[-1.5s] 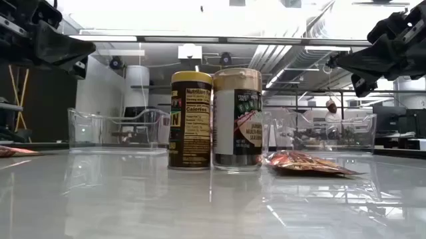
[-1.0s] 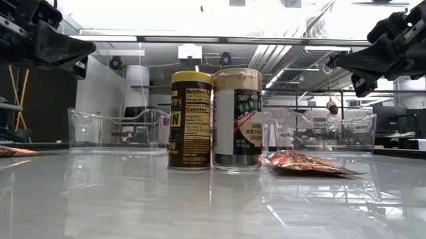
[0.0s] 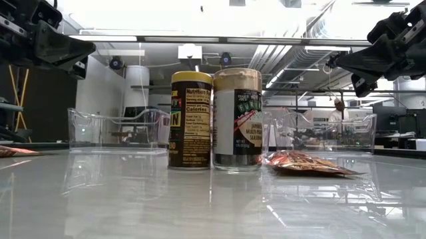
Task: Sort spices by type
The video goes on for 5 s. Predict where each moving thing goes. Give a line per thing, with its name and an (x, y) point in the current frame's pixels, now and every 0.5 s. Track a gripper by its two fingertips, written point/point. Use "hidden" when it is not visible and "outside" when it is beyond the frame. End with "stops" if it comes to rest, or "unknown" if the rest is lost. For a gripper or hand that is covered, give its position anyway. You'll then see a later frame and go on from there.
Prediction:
robot's right gripper: (337, 64)/(336, 64) (337, 64)/(336, 64) (337, 64)/(336, 64) (330, 38)/(330, 39) outside outside outside outside outside outside outside

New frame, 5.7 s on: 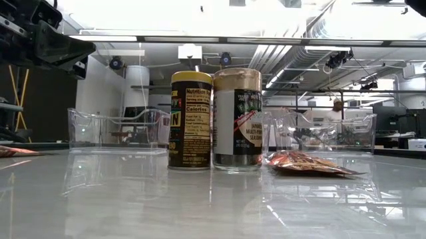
glass furikake jar with tan lid: hidden hidden hidden hidden (339, 67) (330, 95) (329, 111) (328, 126) (328, 133) stops
robot's right gripper: outside outside outside outside (308, 62)/(328, 62) (319, 100)/(337, 98) (320, 125)/(337, 123) (316, 129)/(339, 125) (313, 119)/(335, 115) (288, 106)/(307, 107) (306, 119)/(307, 119)

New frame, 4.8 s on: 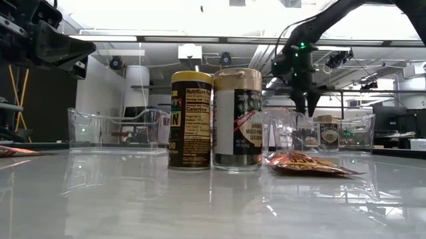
glass furikake jar with tan lid: (328, 133) (331, 133) (335, 133) stops
robot's right gripper: (304, 118)/(310, 118) (311, 118)/(311, 118) (319, 119)/(319, 118) (328, 117)/(328, 117) (303, 105)/(303, 105) (214, 16)/(214, 16) outside outside/(230, 20) (233, 27)/(229, 55) (232, 48)/(229, 68) (235, 48)/(231, 71)

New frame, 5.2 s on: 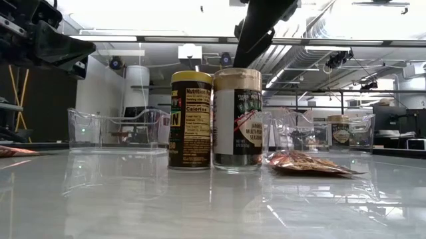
glass furikake jar with tan lid: (238, 119) (238, 119) (238, 119) (238, 119) (260, 76) (300, 59) (313, 93) (315, 118) (316, 128) (318, 133) (317, 133)
robot's right gripper: (244, 53)/(236, 74) (226, 51)/(232, 73) (237, 84)/(233, 98) (233, 89)/(232, 99) (255, 51)/(252, 56) (290, 49)/(304, 46) (302, 91)/(322, 89) (306, 111)/(324, 111) (307, 123)/(325, 122) (308, 124)/(328, 123) (303, 123)/(328, 122)

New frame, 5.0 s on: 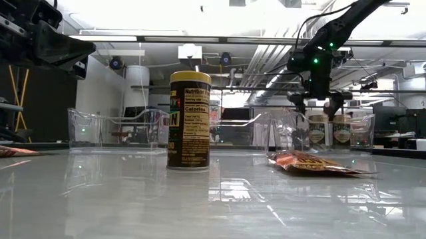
robot's left gripper: (94, 48)/(94, 48) (94, 48)/(94, 48) (94, 48)/(94, 48) (94, 48)/(94, 48) (94, 48)/(94, 48) (95, 45)/(95, 45) outside outside outside outside outside
robot's right gripper: (303, 123)/(328, 122) (303, 111)/(328, 111) (263, 83)/(283, 95) (253, 39)/(269, 73) (272, 24)/(305, 62) (264, 30)/(285, 67) (290, 60)/(299, 81) (277, 65)/(294, 84) stops

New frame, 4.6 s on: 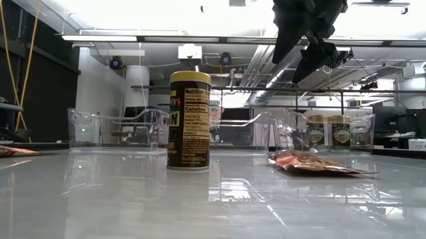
glass furikake jar with tan lid: hidden hidden hidden hidden hidden hidden hidden (200, 61) (253, 78) (274, 86) (282, 111)
robot's left gripper: outside outside outside outside outside outside (53, 45)/(49, 31) (208, 51)/(213, 44) (254, 76)/(263, 73) (261, 76)/(268, 72) (265, 106)/(272, 103)
robot's right gripper: (275, 65)/(293, 83) (275, 66)/(292, 83) (274, 67)/(292, 83) (273, 68)/(291, 84) (273, 68)/(291, 84) (273, 68)/(291, 84) (252, 1)/(267, 35) outside/(279, 5) outside/(282, 8) (289, 26)/(306, 44) (331, 84)/(332, 85)

